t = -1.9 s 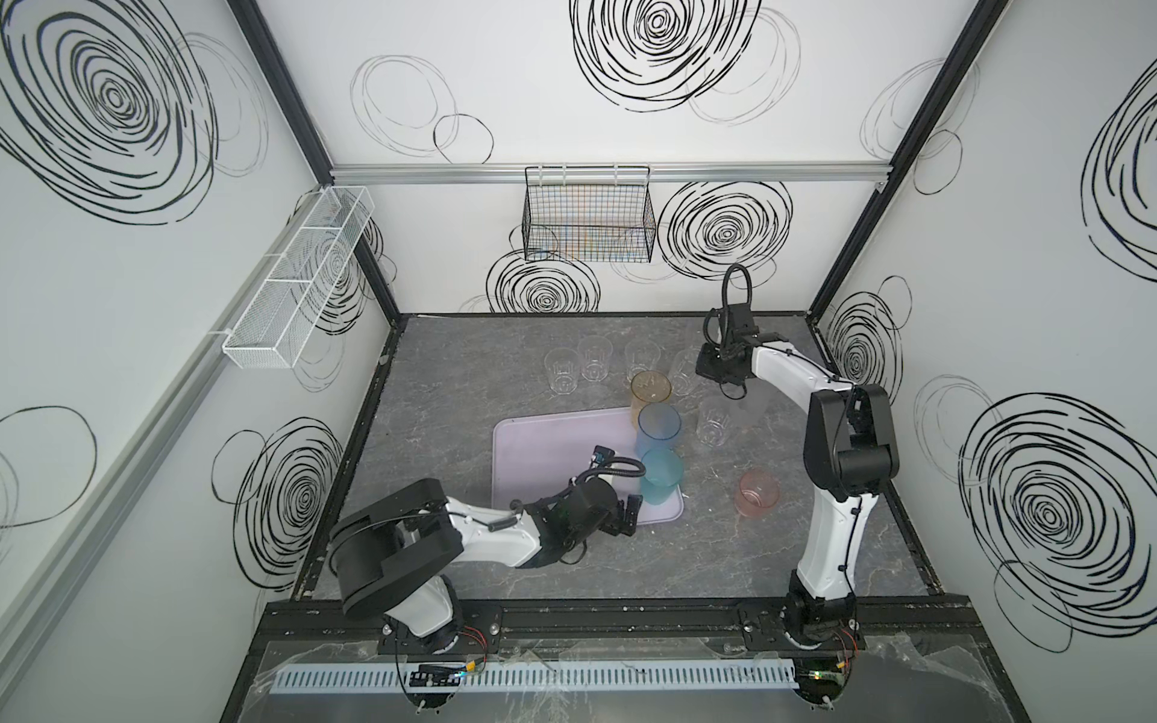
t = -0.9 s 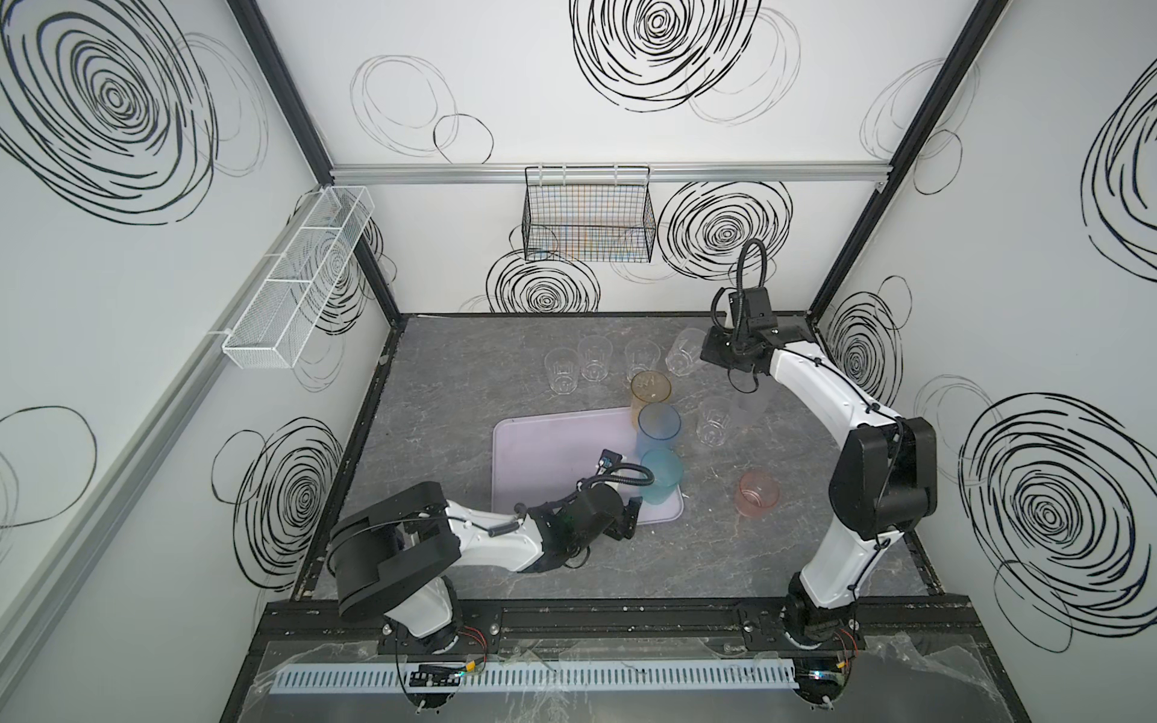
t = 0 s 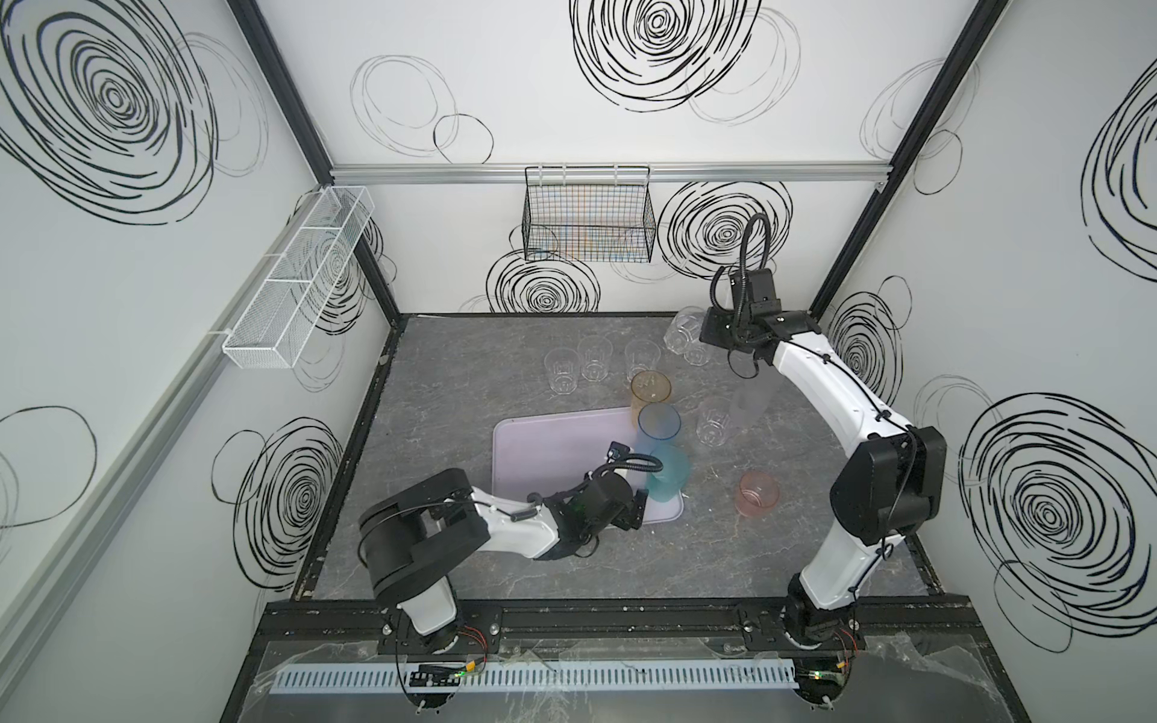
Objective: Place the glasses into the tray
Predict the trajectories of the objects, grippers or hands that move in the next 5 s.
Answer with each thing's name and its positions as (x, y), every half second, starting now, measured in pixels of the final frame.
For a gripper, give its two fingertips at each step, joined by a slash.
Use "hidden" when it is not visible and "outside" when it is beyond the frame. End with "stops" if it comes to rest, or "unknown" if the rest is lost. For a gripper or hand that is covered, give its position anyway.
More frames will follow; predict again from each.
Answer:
clear faceted glass: (687, 334) (602, 338) (571, 407) (578, 424) (580, 425) (588, 419) stops
left gripper: (631, 486)/(644, 493) (565, 440)/(584, 443) (516, 434)/(536, 434) (518, 437)/(535, 437) (541, 439)/(551, 443) (571, 432)/(582, 436) (565, 411)/(576, 415) (575, 401)/(586, 407) (578, 395)/(589, 399) (552, 416)/(563, 422) (563, 418)/(574, 425)
right gripper: (700, 340)/(703, 331) (618, 343)/(620, 334) (579, 408)/(584, 404) (583, 422)/(589, 417) (593, 390)/(602, 385) (644, 394)/(645, 383) (647, 394)/(649, 383) (653, 392)/(654, 381) (657, 392)/(659, 381) (658, 385)/(660, 374) (638, 390)/(638, 378)

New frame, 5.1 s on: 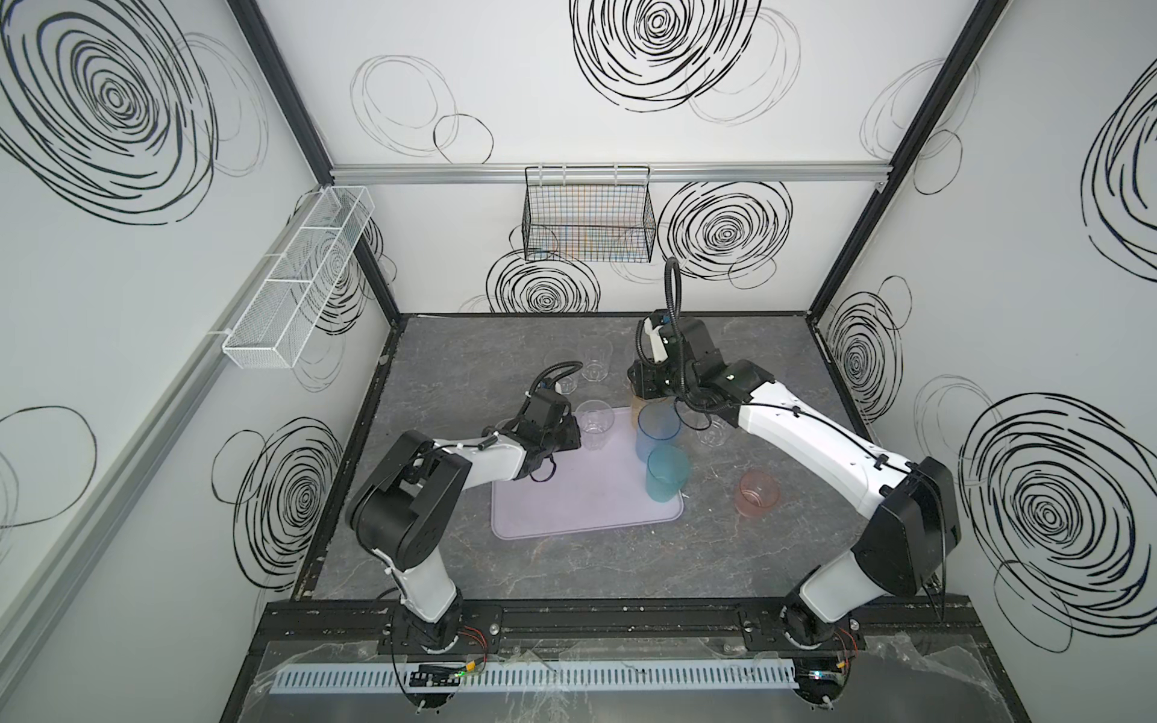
small clear glass: hidden hidden hidden hidden hidden hidden (698, 345) (696, 346) (692, 347) (706, 306) (632, 386)
left gripper: (568, 418)/(578, 425) (588, 412)/(598, 419) (600, 443)/(613, 450) (611, 443)/(624, 450) (605, 420)/(618, 426) (596, 412)/(610, 416) (564, 418)/(578, 416) (538, 419)/(556, 415) (541, 421)/(559, 418) (562, 411)/(581, 407) (554, 419)/(576, 414)
right gripper: (633, 392)/(633, 380) (638, 390)/(638, 378) (640, 394)/(640, 381) (644, 392)/(644, 380) (651, 384)/(651, 371) (676, 352)/(676, 340) (729, 331)/(732, 320) (708, 336)/(713, 327) (705, 343)/(709, 334) (719, 316)/(722, 307) (649, 402)/(650, 392)

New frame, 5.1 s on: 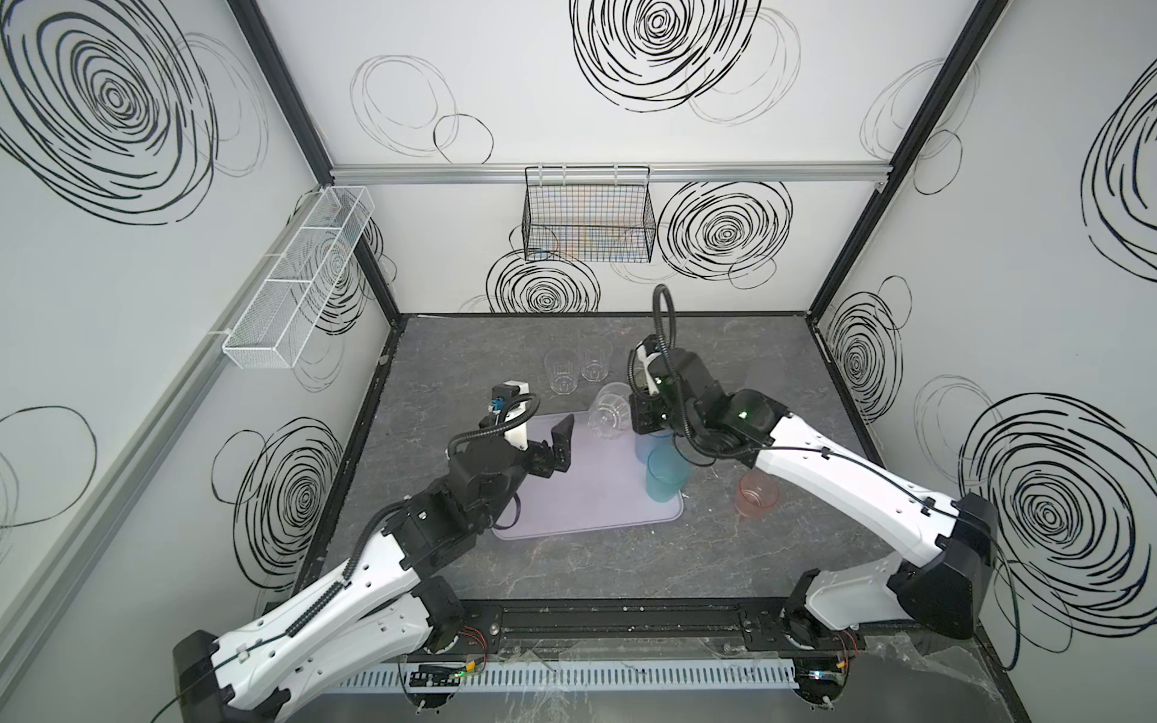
small clear glass: (613, 408) (594, 454) (597, 462) (601, 460) (604, 454) (616, 445) stops
left gripper: (551, 421)/(573, 416) (517, 445)/(537, 444) (533, 465)/(551, 463) (553, 475)/(569, 476) (577, 474)/(589, 477) (600, 463)/(611, 468) (604, 459)/(615, 463) (572, 453)/(585, 454) (545, 448)/(562, 447) stops
right gripper: (631, 425)/(631, 414) (603, 465)/(607, 458) (601, 463)/(609, 458) (610, 449)/(619, 444) (633, 443)/(638, 434) (653, 445)/(656, 436) (653, 443)/(656, 434) (625, 428)/(632, 422) (601, 417)/(612, 413) (598, 422)/(609, 417) (595, 427)/(606, 421)

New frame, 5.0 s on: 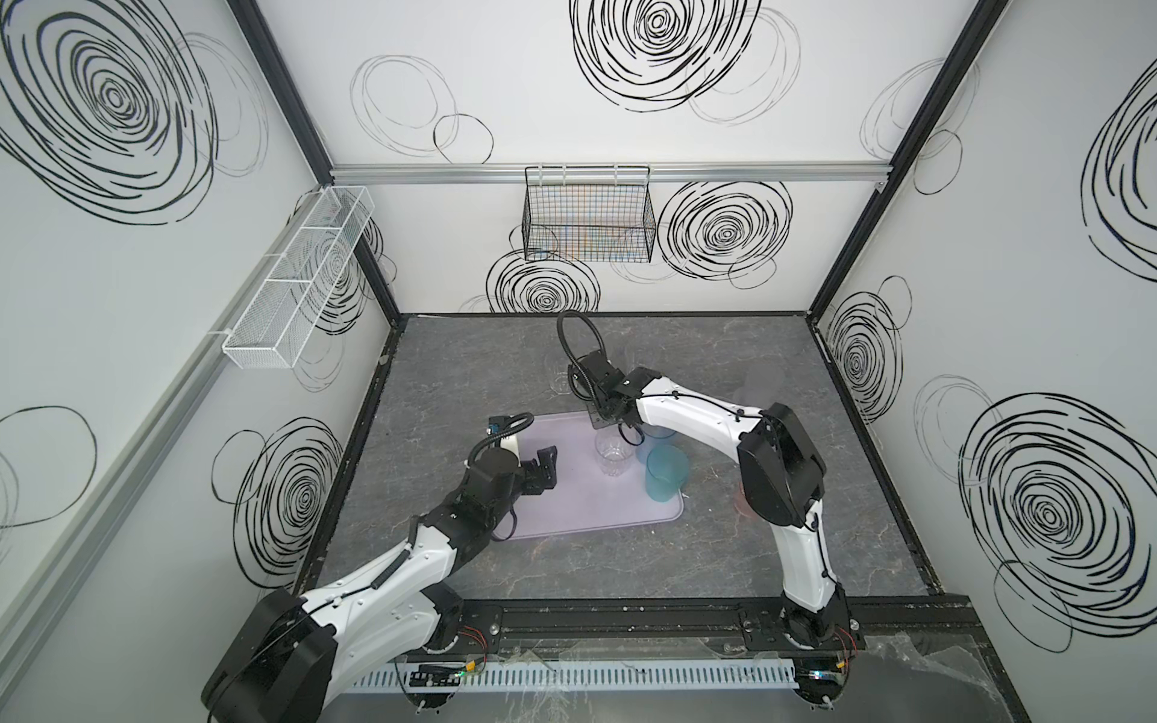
clear faceted glass: (712, 423) (712, 423) (712, 423) (715, 422) (722, 406) (730, 387) (713, 380) (620, 428) (607, 498) (613, 496) (618, 493)
left gripper: (539, 450)/(555, 448) (564, 453)/(581, 455) (590, 457)/(608, 461) (593, 459)/(611, 464) (591, 458)/(609, 462) (589, 457)/(607, 460) (576, 451)/(595, 452) (530, 438)/(550, 436) (529, 463)/(545, 459) (544, 473)/(560, 470) (559, 482)/(575, 481)
right gripper: (595, 427)/(606, 421) (670, 423)/(677, 415) (744, 420)/(749, 410) (742, 421)/(744, 411) (741, 411)/(744, 402) (746, 399)/(749, 388) (730, 394)/(733, 384) (644, 435)/(646, 425) (622, 504)/(626, 496) (623, 495)/(629, 488) (625, 486)/(633, 480)

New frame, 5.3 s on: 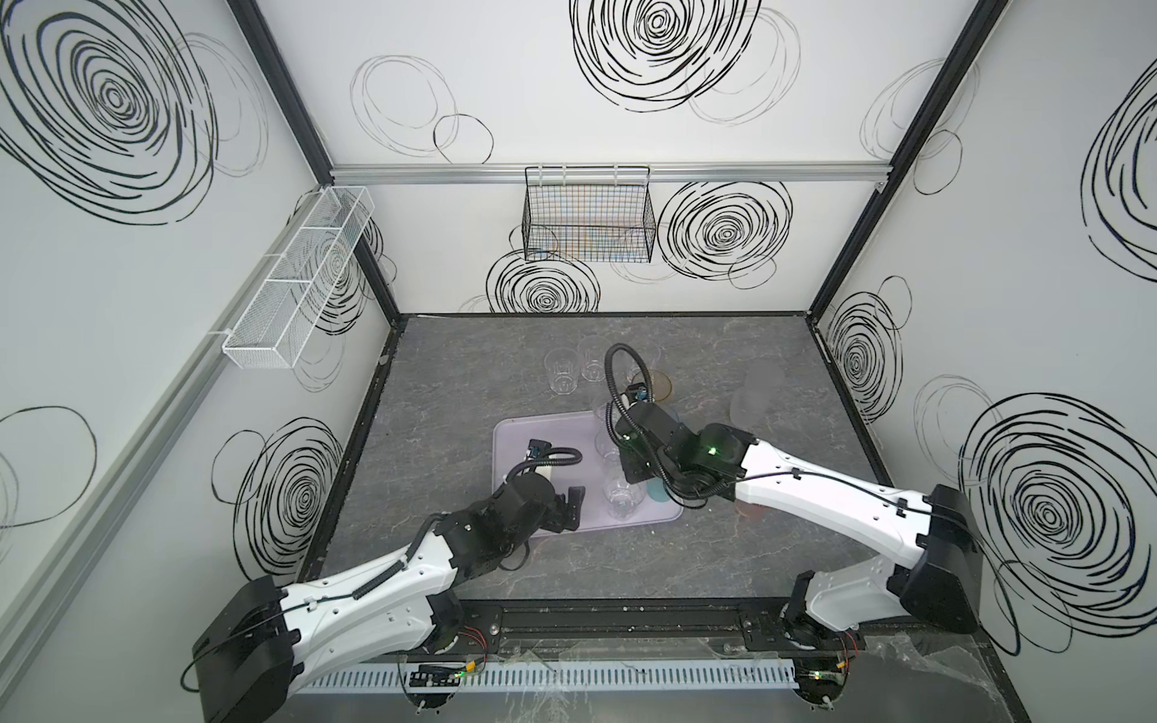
clear glass: (642, 361) (642, 361) (642, 361) (642, 361) (642, 361) (642, 359) (643, 357) (647, 344) (656, 315) (583, 386) (555, 420)
left gripper: (568, 488)/(584, 488) (585, 498)/(598, 501) (588, 495)/(600, 498) (555, 460)/(570, 460) (539, 444)/(555, 442) (540, 445)/(556, 443) (539, 444)/(555, 442) (536, 442)/(553, 440) (535, 439)/(551, 437) (508, 434)/(526, 431) (499, 433)/(517, 429)
right gripper: (625, 481)/(634, 475) (659, 450)/(663, 440) (675, 426)/(678, 414) (698, 386)/(700, 374) (674, 355)/(677, 343) (649, 354)/(653, 345) (651, 358)/(655, 351) (659, 347)/(662, 340) (671, 325)/(673, 316) (595, 391)/(599, 385) (564, 422)/(570, 417)

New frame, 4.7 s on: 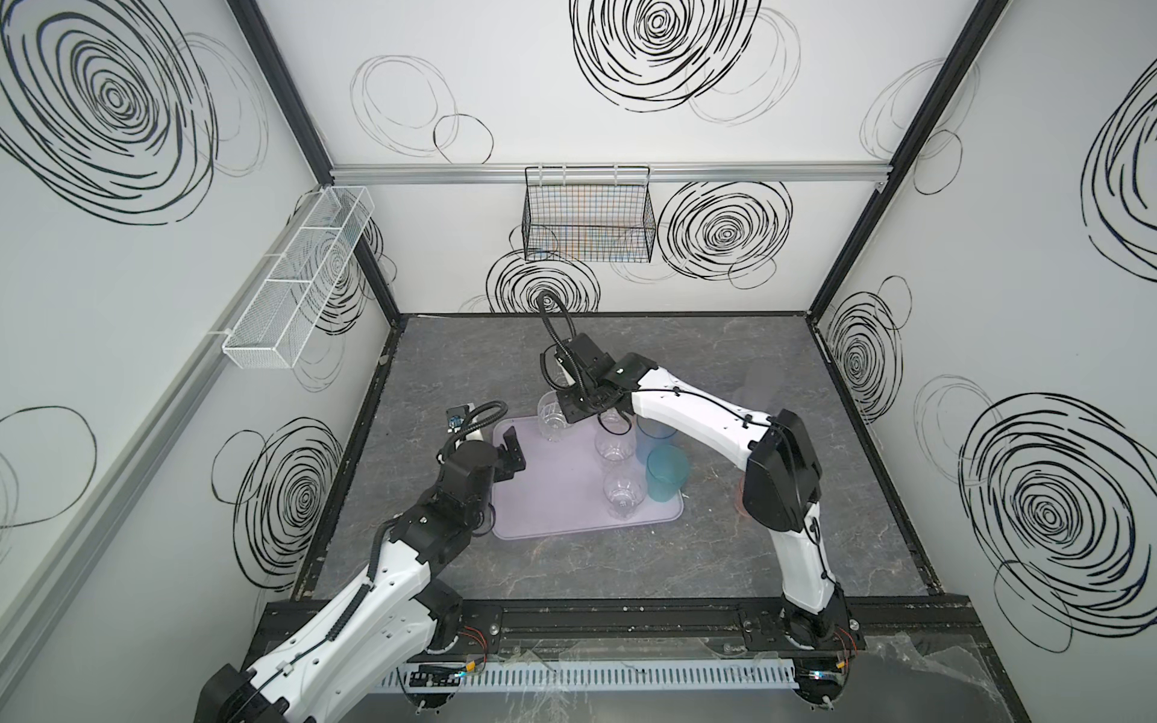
small clear glass: hidden hidden (595, 363) hidden (595, 363) (595, 363) (595, 363) (595, 363) (598, 363) (608, 357) (602, 338)
left gripper: (497, 432)/(515, 428) (501, 433)/(517, 430) (508, 439)/(524, 436) (526, 442)/(540, 442) (543, 433)/(556, 434) (542, 427)/(555, 425) (548, 423)/(564, 419) (555, 423)/(573, 420) (554, 424)/(572, 420) (546, 420)/(564, 416) (532, 414)/(551, 408)
right gripper: (564, 418)/(569, 412) (564, 425)/(571, 420) (568, 425)/(576, 420) (591, 422)/(601, 416) (629, 431)/(635, 422) (632, 414)/(635, 403) (618, 363)/(620, 352) (607, 355)/(611, 345) (608, 359)/(611, 351) (616, 355)/(619, 348) (613, 345)/(616, 336)

